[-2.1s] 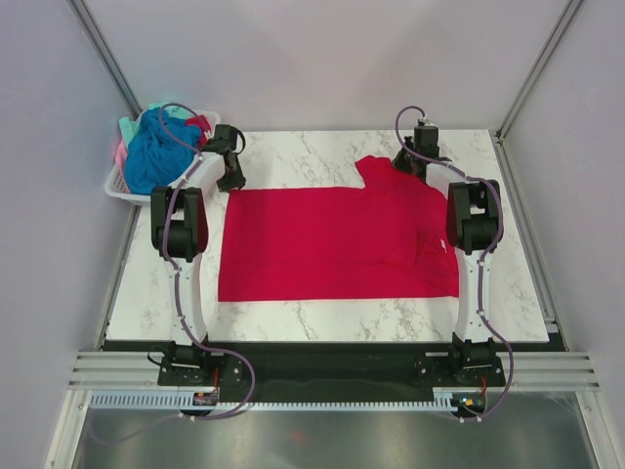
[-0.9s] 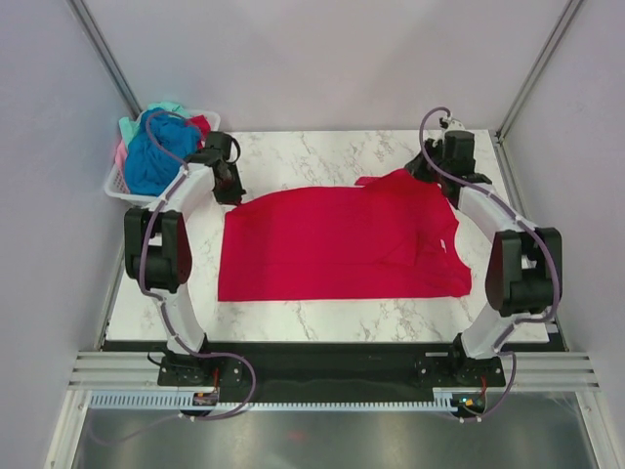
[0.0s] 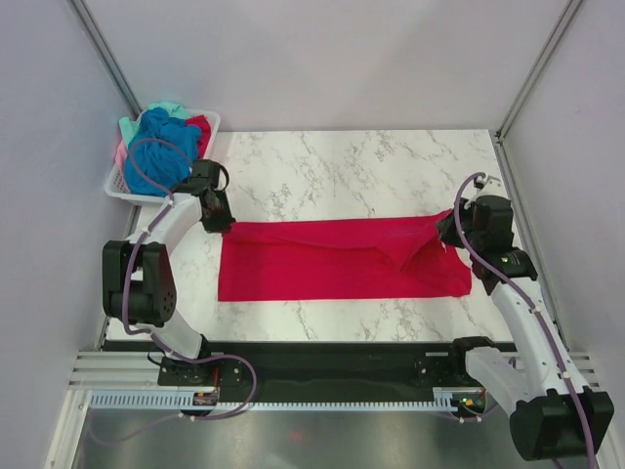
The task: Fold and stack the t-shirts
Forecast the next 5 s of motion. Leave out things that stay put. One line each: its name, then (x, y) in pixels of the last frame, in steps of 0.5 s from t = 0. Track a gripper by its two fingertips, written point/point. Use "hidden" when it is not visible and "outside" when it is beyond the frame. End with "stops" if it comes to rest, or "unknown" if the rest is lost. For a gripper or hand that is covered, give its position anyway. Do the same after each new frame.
red t-shirt: (344, 259) (344, 259) (344, 259) (338, 249) (343, 238) (344, 242) (346, 243) (347, 244) (347, 244) (346, 243) (342, 242)
robot's left gripper: (229, 230)/(229, 230) (211, 240)/(236, 232) (230, 237)/(256, 233) (249, 249)/(273, 248) (300, 298)/(325, 294) (342, 322)/(365, 317) (317, 300)/(343, 298) (283, 345)/(307, 342) (302, 348)/(318, 346) (316, 343)/(316, 343) (308, 330)/(308, 330)
robot's right gripper: (439, 223)/(439, 223) (436, 256)/(459, 274) (420, 253)/(442, 269) (406, 236)/(428, 251) (363, 159)/(383, 168) (335, 151)/(355, 159) (349, 139)/(372, 149) (394, 205)/(424, 217) (391, 265)/(419, 278) (382, 282)/(409, 293) (369, 317)/(393, 325)

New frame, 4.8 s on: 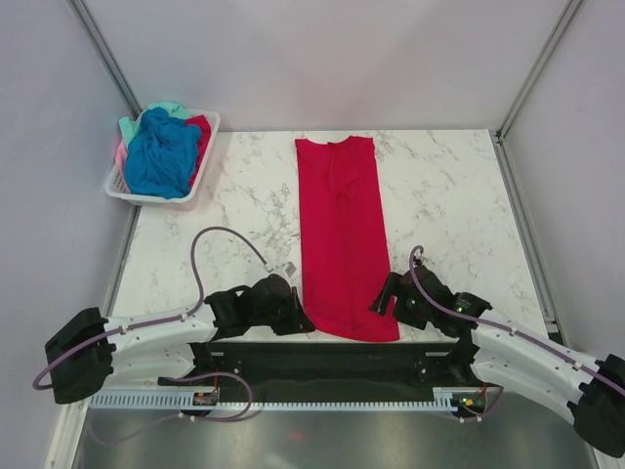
red t-shirt: (344, 241) (337, 244) (336, 245) (335, 248) (335, 246) (335, 227) (335, 212) stops
robot's left gripper: (313, 327)/(313, 327) (295, 341)/(295, 341) (293, 344)/(293, 344) (293, 346)/(293, 346) (297, 345)/(297, 345) (301, 286)/(301, 286) (299, 239)/(299, 239) (304, 223)/(304, 223) (282, 194)/(303, 187) (270, 254)/(289, 247) (277, 271)/(293, 263)
robot's right gripper: (370, 308)/(396, 318) (365, 337)/(386, 344) (373, 341)/(386, 345) (375, 342)/(375, 342) (363, 341)/(363, 341) (374, 271)/(374, 271) (376, 232)/(376, 232) (375, 219)/(375, 219) (365, 179)/(387, 185) (375, 259)/(394, 267) (368, 263)/(382, 270)

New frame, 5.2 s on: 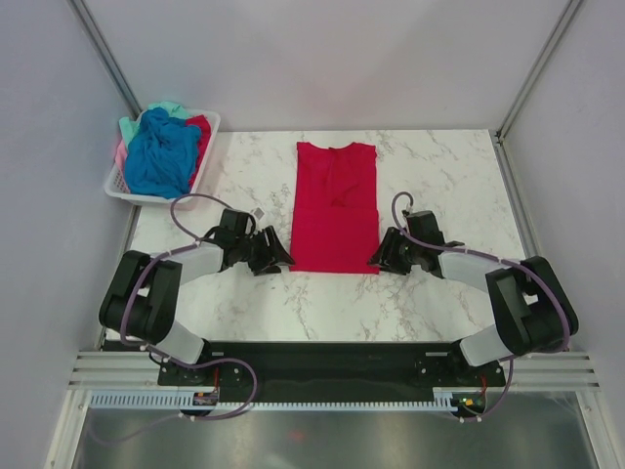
red t-shirt: (335, 209) (335, 210) (334, 220) (330, 243) (328, 235) (328, 228) (326, 215) (326, 213) (326, 214) (327, 215) (350, 211)
robot's left gripper: (281, 269)/(294, 262) (293, 272)/(298, 269) (297, 284)/(297, 284) (295, 310)/(295, 310) (287, 267)/(287, 267) (283, 226)/(283, 226) (281, 185)/(288, 180) (265, 200)/(287, 187) (241, 264)/(266, 256) (232, 262)/(258, 255) (230, 259)/(256, 253)
robot's right gripper: (369, 263)/(379, 267) (371, 265)/(374, 266) (376, 274)/(376, 274) (381, 293)/(381, 293) (377, 254)/(377, 254) (373, 212)/(373, 212) (355, 166)/(373, 173) (367, 195)/(389, 205) (352, 182)/(372, 191) (350, 197)/(351, 197) (375, 197)/(375, 197)

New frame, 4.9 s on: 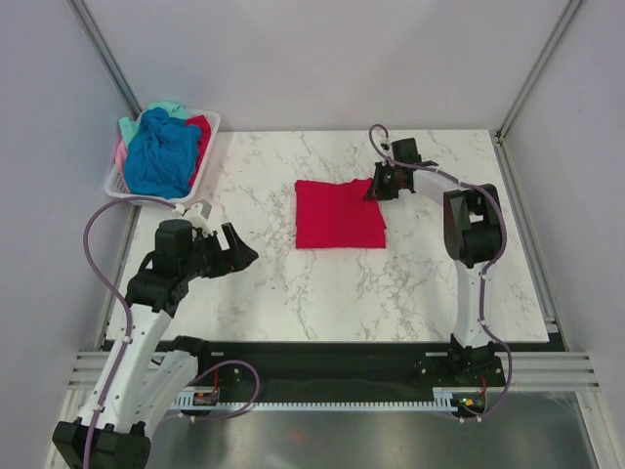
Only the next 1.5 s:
red t-shirt: (339, 215) (438, 177) (457, 164) (457, 162)
robot's right gripper: (369, 198)/(369, 198) (462, 153)/(462, 153) (482, 147)/(482, 147) (497, 108)/(527, 113)

